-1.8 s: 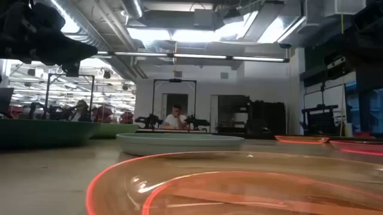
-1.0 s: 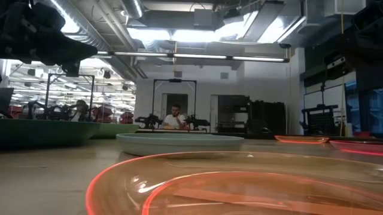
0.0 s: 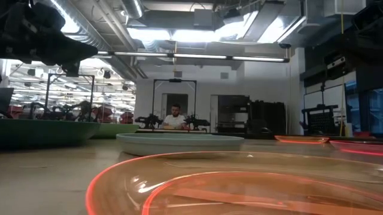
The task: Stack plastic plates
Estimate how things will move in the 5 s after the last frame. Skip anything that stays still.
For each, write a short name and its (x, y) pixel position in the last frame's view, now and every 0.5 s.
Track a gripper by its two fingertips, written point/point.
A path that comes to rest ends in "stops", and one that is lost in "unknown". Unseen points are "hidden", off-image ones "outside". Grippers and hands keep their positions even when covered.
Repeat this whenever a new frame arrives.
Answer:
robot's left gripper: (97, 51)/(97, 51) (103, 38)/(103, 38) (107, 38)/(107, 38) (124, 42)/(124, 42) (127, 47)/(128, 46) (127, 57)/(128, 54) (110, 85)/(107, 84) (106, 105)/(101, 106) (98, 113)/(91, 115) (100, 113)/(93, 115) (96, 122)/(88, 124)
robot's right gripper: (338, 36)/(337, 37) (322, 38)/(322, 38) (311, 44)/(311, 44) (311, 34)/(311, 34) (314, 20)/(313, 20) (318, 8)/(318, 9) outside outside (282, 18)/(282, 18) (273, 28)/(273, 28) (273, 27)/(273, 28)

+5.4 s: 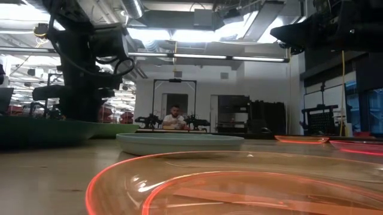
dark green plate: (25, 133) (43, 129) (55, 128) (78, 120) (92, 118) (78, 133) (79, 133) (79, 133) (80, 133) (88, 119) (100, 95)
grey-blue plate: (180, 145) (183, 145) (194, 145) (202, 145) (208, 145) (214, 146) stops
robot's left gripper: (92, 133)/(84, 135) (92, 134)/(89, 135) (100, 127)/(99, 127) (119, 96)/(118, 96) (120, 73)/(120, 73) (124, 73)/(123, 70) (127, 77)/(122, 72) (94, 109)/(89, 108) (99, 122)/(95, 124) (93, 135)/(91, 138) (93, 115)/(93, 115)
robot's right gripper: (273, 27)/(273, 27) (273, 28)/(273, 28) (273, 28)/(273, 28) (273, 28)/(273, 28) (271, 32)/(271, 32) (271, 32)/(271, 32) (271, 32)/(271, 32) (270, 36)/(270, 36) stops

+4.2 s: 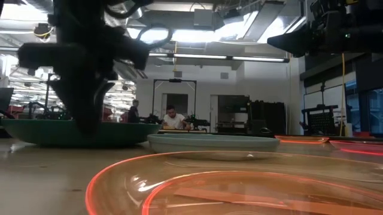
dark green plate: (81, 133) (93, 109) (105, 85) (109, 68) (98, 96) (96, 115) (95, 121) (96, 124) stops
robot's left gripper: (94, 131)/(89, 134) (91, 136)/(91, 136) (100, 85)/(99, 85) (105, 61)/(105, 61) (99, 94)/(99, 94) (100, 112)/(100, 112) (101, 116)/(101, 117) (108, 97)/(108, 97) (133, 85)/(132, 82) (168, 112)/(170, 110) (168, 133)/(173, 133)

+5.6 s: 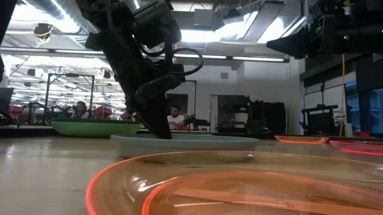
grey-blue plate: (186, 148) (181, 134) (159, 91) (136, 90) (114, 96) (100, 112) (97, 122) stops
robot's left gripper: (168, 141)/(169, 141) (169, 125)/(169, 125) (149, 75)/(149, 75) (122, 66)/(122, 66) (99, 77)/(100, 77) (89, 97)/(89, 97) (87, 97)/(90, 99) (115, 87)/(117, 88) (112, 73)/(110, 70) (68, 53)/(63, 46) (13, 59)/outside

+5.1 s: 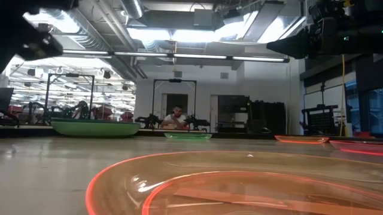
opaque pink plate: hidden hidden hidden (0, 128) (28, 109) (91, 94) (122, 91) (115, 97) (105, 107) (97, 119) (97, 121)
robot's left gripper: outside outside outside outside (41, 101)/(40, 100) (99, 78)/(99, 78) (109, 72)/(109, 72) (97, 78)/(97, 78) (89, 89)/(90, 89) (88, 89)/(92, 91) (134, 86)/(136, 84)

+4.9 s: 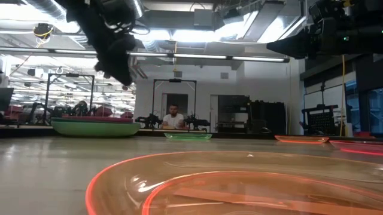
dark green plate: (96, 125) (96, 125) (96, 125) (96, 125) (96, 125) (96, 125) (97, 125) (108, 126) (124, 126) (141, 122) (161, 115)
light green plate: (96, 130) (96, 130) (96, 130) (96, 130) (96, 130) (96, 130) (97, 130) (108, 130) (124, 130) (141, 126) (161, 119)
grey-blue plate: (97, 124) (97, 124) (97, 124) (97, 124) (97, 124) (97, 123) (97, 123) (108, 124) hidden hidden hidden
opaque pink plate: (97, 121) (97, 121) (97, 121) (97, 121) (96, 121) (95, 120) (96, 119) (105, 120) (119, 120) hidden hidden
robot's left gripper: (128, 85)/(130, 84) (131, 108)/(134, 107) (131, 114)/(133, 115) (137, 119)/(140, 119) (130, 119)/(134, 120) (124, 131)/(127, 132) (124, 132)/(125, 133) (129, 132)/(129, 133) (135, 133)/(136, 134) (152, 122)/(152, 122) (167, 106)/(167, 106)

